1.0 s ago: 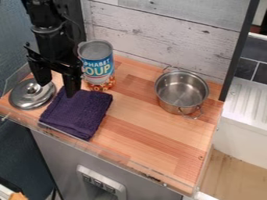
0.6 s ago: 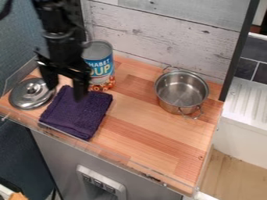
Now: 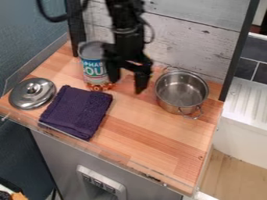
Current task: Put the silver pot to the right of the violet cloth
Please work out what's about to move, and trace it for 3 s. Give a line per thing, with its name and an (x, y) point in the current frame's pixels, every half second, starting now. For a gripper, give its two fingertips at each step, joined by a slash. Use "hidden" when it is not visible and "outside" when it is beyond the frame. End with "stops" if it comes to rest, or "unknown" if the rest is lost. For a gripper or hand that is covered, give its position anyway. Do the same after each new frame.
silver pot: (181, 92) (181, 92) (185, 96) (180, 107) (165, 119) (152, 128) (144, 134)
black robot gripper: (114, 82)/(139, 93) (144, 86)/(167, 95) (154, 99)/(168, 103) (148, 106)/(156, 109) (133, 116)/(140, 122) (118, 124)/(129, 130) (104, 119)/(124, 129)

